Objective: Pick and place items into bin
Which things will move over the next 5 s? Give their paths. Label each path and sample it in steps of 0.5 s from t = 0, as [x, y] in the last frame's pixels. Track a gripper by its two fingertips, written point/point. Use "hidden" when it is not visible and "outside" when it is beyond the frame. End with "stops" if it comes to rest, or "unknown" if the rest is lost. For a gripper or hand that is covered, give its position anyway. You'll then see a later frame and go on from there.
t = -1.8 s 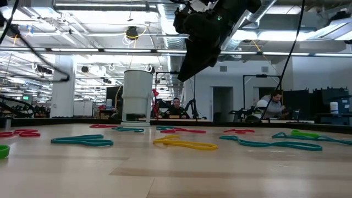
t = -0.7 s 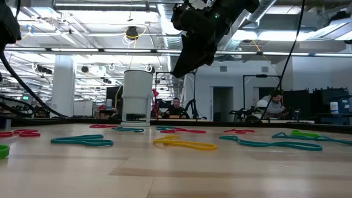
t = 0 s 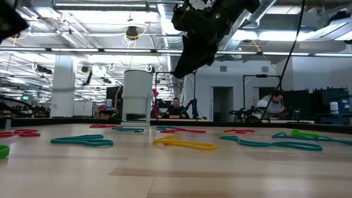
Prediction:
robot's left gripper: outside [63, 7]/[62, 5] [66, 18]/[64, 16] [66, 21]/[64, 19] [66, 21]/[65, 19] [68, 19]/[66, 17] [78, 34]/[77, 33] [83, 43]/[81, 42] [91, 30]/[90, 28] stops
robot's right gripper: [175, 76]/[176, 77] [171, 92]/[172, 94] [167, 109]/[167, 109] [169, 137]/[170, 135] [166, 138]/[167, 137] [162, 132]/[162, 132] [150, 92]/[150, 92] [159, 98]/[156, 97] [157, 94]/[152, 95] [156, 133]/[153, 129] [163, 154]/[159, 149]

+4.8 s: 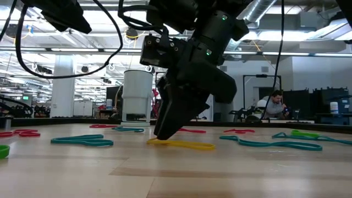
yellow rubber band: [181, 144] [174, 139] [144, 115] [130, 86] [122, 68] [122, 69] [122, 70] [117, 64] [117, 70] [122, 77] [117, 63]
robot's left gripper: [90, 31]/[88, 29] [89, 31]/[88, 29] [91, 31]/[90, 29] [102, 33]/[101, 32] [108, 42]/[107, 41] [108, 43]/[107, 42] [111, 43]/[110, 42] [110, 43]/[109, 43] [106, 48]/[105, 47] [103, 58]/[99, 55] [115, 51]/[111, 46]
robot's right gripper: [161, 143]/[158, 138] [162, 155]/[162, 154] [143, 105]/[143, 105] [124, 58]/[124, 58] [113, 42]/[113, 42] [116, 47]/[116, 47] [118, 54]/[118, 54] [112, 44]/[112, 44] [127, 67]/[127, 67] [125, 64]/[125, 64] [110, 42]/[111, 42]

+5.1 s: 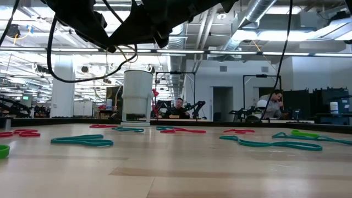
yellow rubber band: [116, 61] [101, 58] [97, 45] hidden hidden hidden hidden hidden hidden hidden hidden
robot's left gripper: [115, 50]/[111, 46] [112, 50]/[112, 50] [103, 53]/[103, 53] outside outside outside outside outside [19, 41]/[9, 36] [89, 31]/[88, 29] [84, 6]/[85, 6]
robot's right gripper: [110, 42]/[110, 42] [108, 37]/[108, 37] [114, 49]/[117, 52] [126, 66]/[129, 68] [127, 67]/[130, 69] [127, 68]/[130, 70] [127, 68]/[130, 70] [127, 68]/[130, 70] [136, 78]/[139, 79] [185, 64]/[186, 63] [232, 46]/[233, 47]

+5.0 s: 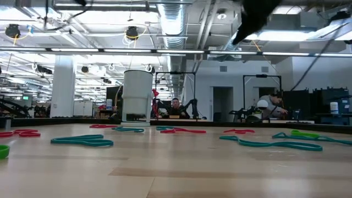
red rubber band: [239, 131] [236, 130] [232, 130] [227, 127] [221, 123] [187, 88] [171, 55] [169, 47] [170, 51] [172, 58] [172, 63]
robot's left gripper: [84, 6]/[85, 6] [96, 59]/[98, 57] [100, 65]/[102, 63] [101, 64]/[102, 62] [101, 64]/[102, 62] [109, 52]/[109, 49] [121, 42]/[121, 40] [140, 31]/[140, 27] [154, 38]/[155, 31] [170, 41]/[174, 35] [170, 47]/[170, 46]
robot's right gripper: [232, 46]/[233, 47] [235, 107]/[235, 108] [229, 135]/[230, 134] [226, 135]/[227, 134] [218, 126]/[218, 126] [180, 78]/[180, 78] [163, 41]/[163, 41] [161, 29]/[161, 29] [161, 28]/[161, 28] [161, 31]/[161, 31] [163, 38]/[163, 38]

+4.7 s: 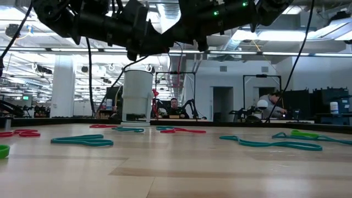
red rubber band: [173, 61] [172, 65] [158, 42] [95, 23] hidden hidden hidden hidden hidden hidden hidden
robot's left gripper: [169, 48]/[172, 44] [170, 47]/[170, 46] [154, 28]/[154, 28] outside outside outside outside outside outside [73, 29]/[73, 27] [100, 52]/[100, 51]
robot's right gripper: [162, 37]/[162, 37] [163, 41]/[163, 41] [162, 38]/[164, 40] [167, 53]/[169, 56] [173, 63]/[175, 65] [173, 63]/[175, 65] [173, 63]/[175, 65] [173, 65]/[175, 67] [174, 67]/[176, 69] [174, 67]/[176, 69] [172, 63]/[174, 65]

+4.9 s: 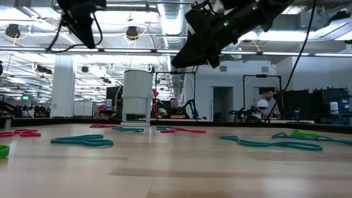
red rubber band: [103, 126] [103, 126] [103, 126] [103, 126] [103, 126] [103, 126] [103, 126] [103, 126] [101, 125] [78, 68] [51, 30]
robot's left gripper: [93, 49]/[94, 49] [101, 87]/[102, 87] [98, 115]/[100, 115] [95, 122]/[97, 122] [97, 121]/[99, 122] [97, 121]/[99, 121] [97, 120]/[99, 121] [95, 125]/[97, 126] [97, 124]/[97, 124] [83, 64]/[83, 64] [39, 25]/[39, 25]
robot's right gripper: [172, 64]/[174, 66] [172, 64]/[174, 66] [178, 73]/[180, 75] stops

